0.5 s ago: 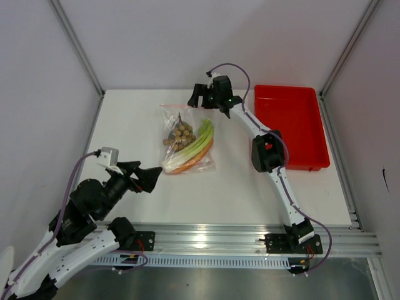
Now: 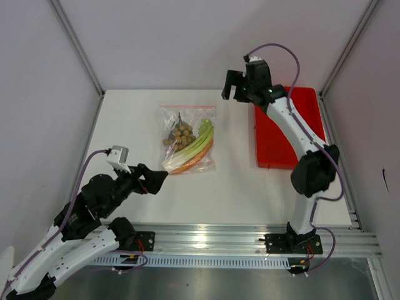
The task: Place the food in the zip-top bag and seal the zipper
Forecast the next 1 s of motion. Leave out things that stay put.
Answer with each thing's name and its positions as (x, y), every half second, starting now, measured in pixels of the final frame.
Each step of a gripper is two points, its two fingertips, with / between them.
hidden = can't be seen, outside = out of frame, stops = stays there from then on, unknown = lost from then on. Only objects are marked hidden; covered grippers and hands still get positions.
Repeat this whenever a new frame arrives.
robot's left gripper: (147, 167)/(167, 171) (169, 178)/(180, 185) (180, 182)/(175, 197)
robot's right gripper: (223, 94)/(243, 97) (237, 164)/(253, 159) (231, 198)/(235, 190)

